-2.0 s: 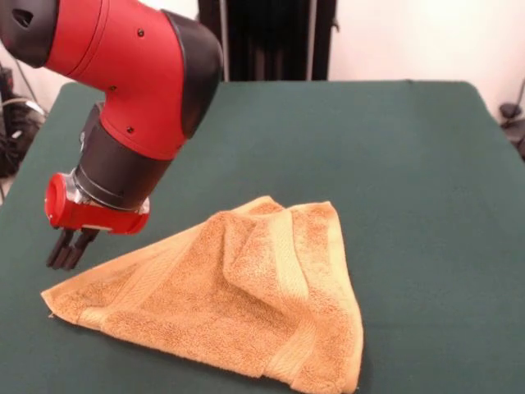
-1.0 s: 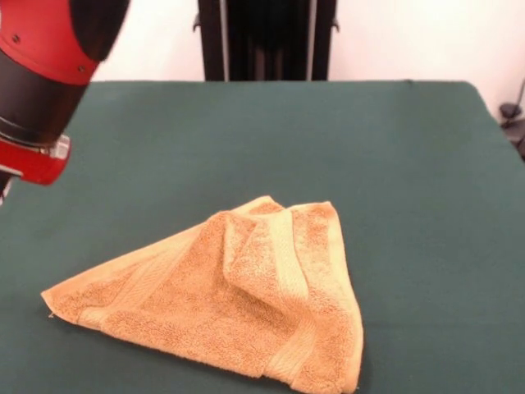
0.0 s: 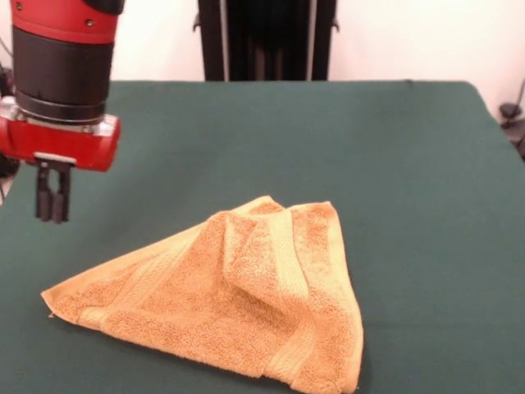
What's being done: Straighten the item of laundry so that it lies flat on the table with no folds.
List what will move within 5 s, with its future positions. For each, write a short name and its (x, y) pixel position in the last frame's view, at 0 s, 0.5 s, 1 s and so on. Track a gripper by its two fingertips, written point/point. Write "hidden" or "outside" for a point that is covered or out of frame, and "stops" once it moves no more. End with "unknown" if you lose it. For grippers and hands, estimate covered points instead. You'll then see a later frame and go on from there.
gripper: (61, 222)/(61, 222) (131, 224)/(131, 224) (174, 207)/(174, 207) (207, 197)/(207, 197) (251, 197)/(251, 197) (274, 203)/(274, 203) (286, 211)/(286, 211) (314, 219)/(314, 219) (330, 217)/(330, 217) (355, 222)/(355, 222) (391, 229)/(391, 229)

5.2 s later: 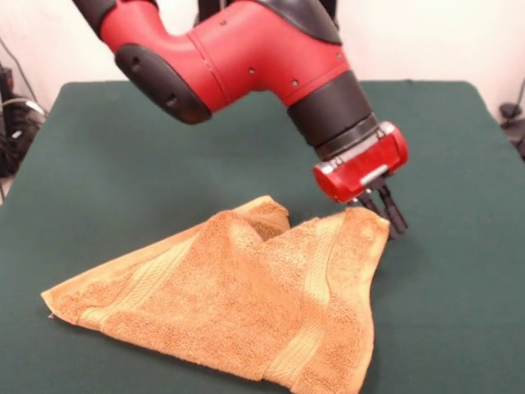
gripper: (408, 232)/(408, 232) (454, 227)/(454, 227) (453, 223)/(453, 223) (393, 217)/(393, 217) (306, 192)/(306, 192) (258, 187)/(258, 187) (235, 184)/(235, 184) (245, 189)/(245, 189) (263, 196)/(263, 196) (267, 209)/(267, 209) (268, 211)/(268, 211)

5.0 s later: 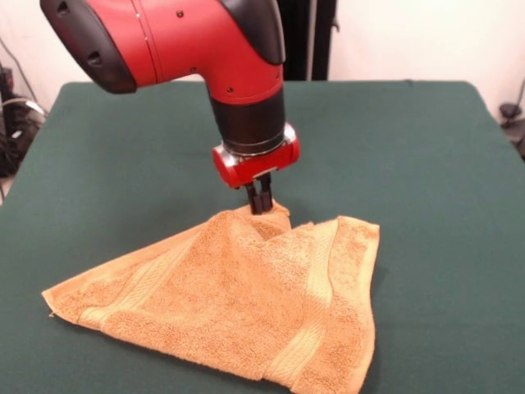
orange towel: (244, 295) (244, 295) (244, 295) (246, 293) (243, 286) (231, 266) (223, 253) stops
gripper: (268, 211)/(268, 211) (267, 212)/(267, 212) (267, 212)/(267, 212) (263, 206)/(263, 206) (244, 190)/(244, 190) (196, 166)/(196, 166) (141, 124)/(141, 124) (111, 84)/(111, 84) (119, 78)/(119, 78) (125, 106)/(125, 106) (147, 136)/(147, 136)

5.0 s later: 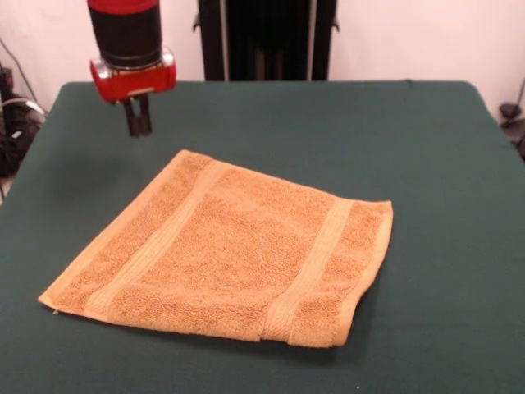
orange towel: (223, 253) (223, 253) (223, 253) (223, 253) (225, 253) (224, 253) (223, 247) (221, 242) (219, 239) stops
gripper: (147, 136)/(147, 136) (179, 166)/(179, 166) (199, 175)/(199, 175) (226, 176)/(226, 176) (232, 177)/(232, 177) (231, 177)/(231, 177) (221, 164)/(221, 164) (215, 153)/(215, 153) (214, 152)/(214, 152) (205, 132)/(205, 132) (163, 112)/(163, 112)

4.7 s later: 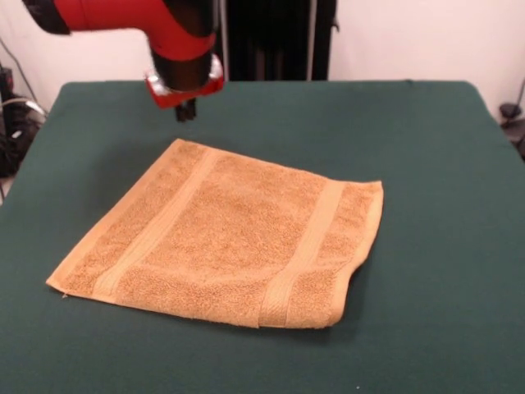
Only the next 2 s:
gripper: (190, 119)/(190, 119) (155, 115)/(155, 115) (155, 137)/(155, 137) (163, 150)/(163, 150) (177, 156)/(177, 156)

